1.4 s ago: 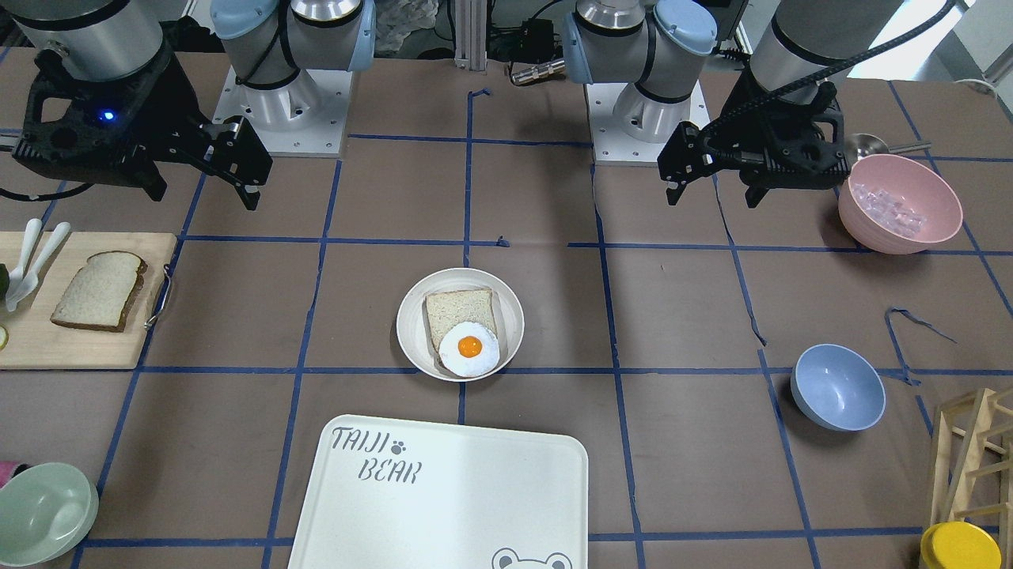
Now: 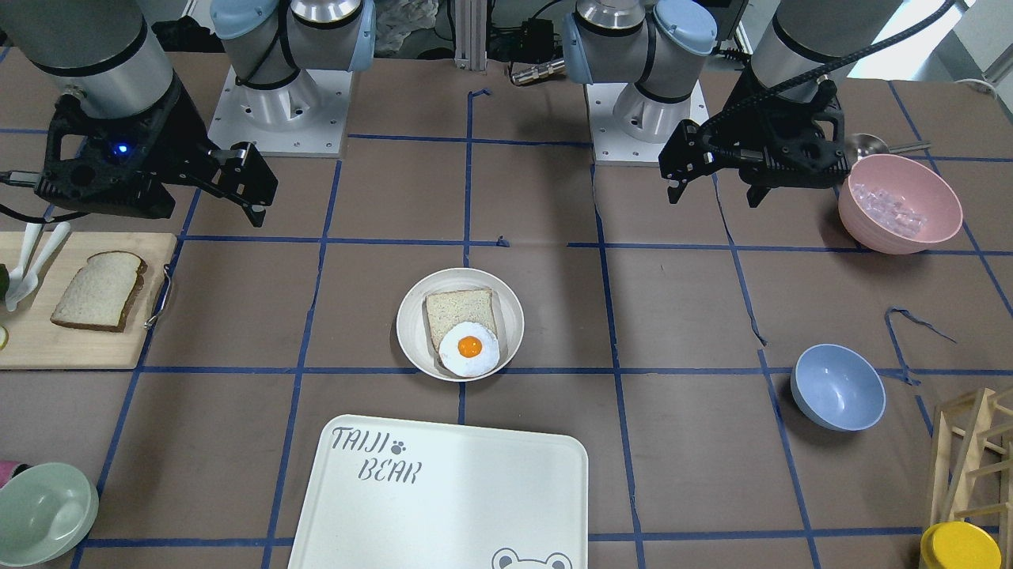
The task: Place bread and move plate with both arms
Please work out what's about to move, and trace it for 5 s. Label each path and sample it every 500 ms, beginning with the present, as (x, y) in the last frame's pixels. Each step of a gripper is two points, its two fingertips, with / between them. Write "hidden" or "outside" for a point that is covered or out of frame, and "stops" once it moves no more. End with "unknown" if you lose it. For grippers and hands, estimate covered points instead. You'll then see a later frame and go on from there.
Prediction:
robot's right gripper: (258, 219)/(175, 211) (253, 221)/(170, 213) (254, 221)/(172, 213) (245, 255)/(169, 243) (191, 287)/(124, 270) (155, 305)/(92, 288) (148, 295)/(98, 283) (152, 290)/(109, 279) (147, 285)/(105, 273) (146, 284)/(113, 275) (128, 278)/(125, 277)

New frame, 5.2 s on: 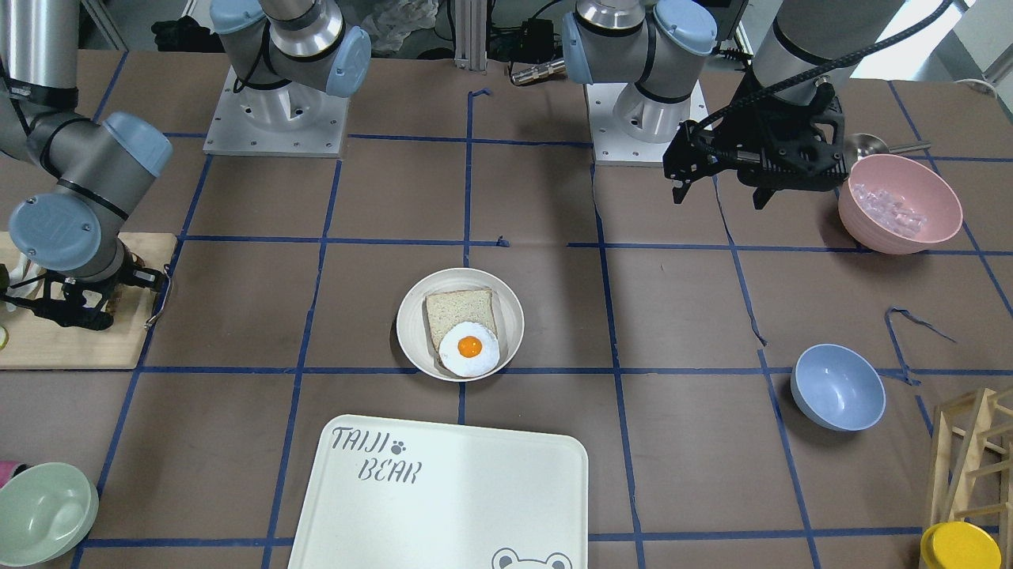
brown-crusted bread slice: (98, 291) (81, 293) (63, 295) (45, 297) (27, 299) (142, 320) (256, 334) (354, 324) (416, 321) (442, 326) (468, 330)
robot's right gripper: (126, 278)/(123, 277) (119, 276)/(116, 275) (102, 271)/(101, 270) (78, 267)/(76, 266) (37, 261)/(35, 260) (120, 285)/(118, 285) (286, 288)/(284, 287) (391, 280)/(390, 279) (425, 287)/(423, 287) (439, 291)/(436, 290) (483, 293)/(432, 288)

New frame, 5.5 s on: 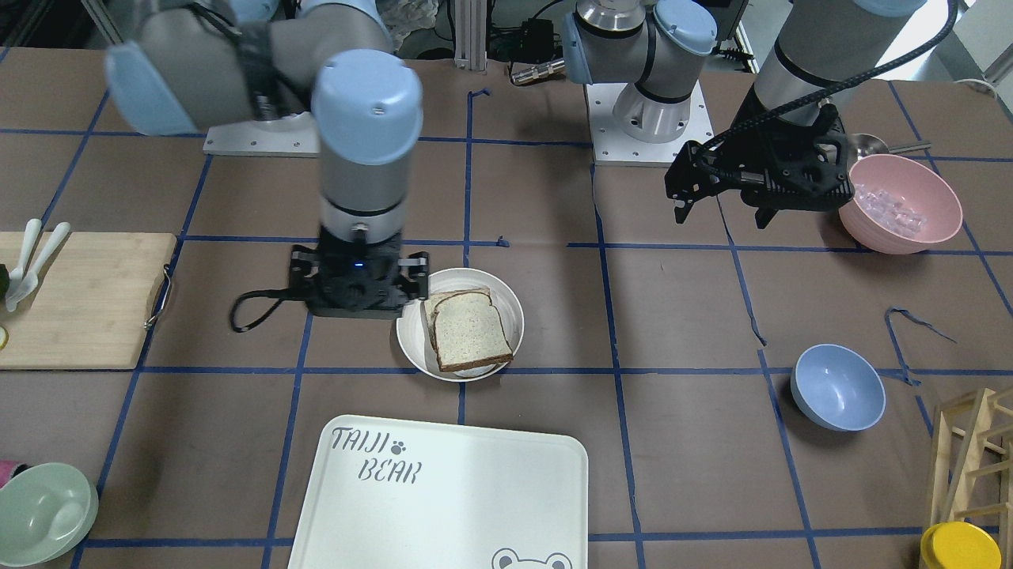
brown-crusted bread slice: (470, 330) (470, 330) (470, 330) (470, 330) (470, 330) (472, 328) (473, 325) (471, 327) (465, 334) (459, 341) (448, 391)
round white plate: (459, 324) (459, 324) (459, 324) (459, 324) (459, 323) (461, 321) (463, 319) (463, 320) (460, 328) (458, 335) (449, 384)
pale bread slice: (461, 321) (461, 321) (461, 321) (461, 321) (461, 320) (462, 319) (463, 317) (463, 319) (460, 326) (456, 334) (447, 382)
robot's left gripper: (755, 222)/(682, 218) (751, 230)/(679, 225) (693, 268)/(630, 264) (612, 306)/(555, 301) (570, 323)/(528, 320) (544, 319)/(507, 316) (536, 321)/(511, 319) (525, 325)/(520, 324) (520, 331)/(518, 331) (533, 347)/(530, 347) (537, 437)/(534, 436)
robot's right gripper: (402, 309)/(329, 306) (277, 268)/(188, 269) (271, 258)/(183, 253) (278, 249)/(193, 243) (280, 249)/(196, 243) (281, 248)/(197, 243) (284, 247)/(199, 242) (284, 248)/(201, 243) (285, 249)/(201, 244) stops

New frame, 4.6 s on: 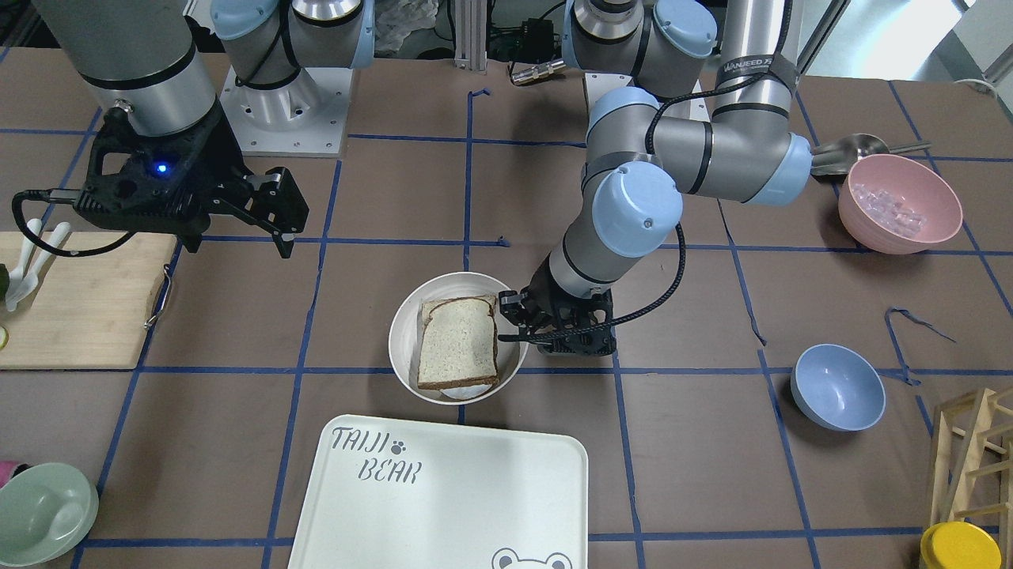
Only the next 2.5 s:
brown-crusted bread slice: (457, 343) (446, 405) (434, 466) (424, 520) stops
round white plate: (457, 337) (447, 397) (437, 457) (427, 511) stops
pale bread slice: (456, 335) (445, 394) (434, 454) (424, 506) stops
robot's left gripper: (536, 363)/(533, 363) (535, 456)/(532, 456) (519, 511)/(516, 511) (525, 519)/(498, 514) (602, 508)/(537, 499) (685, 427)/(612, 423)

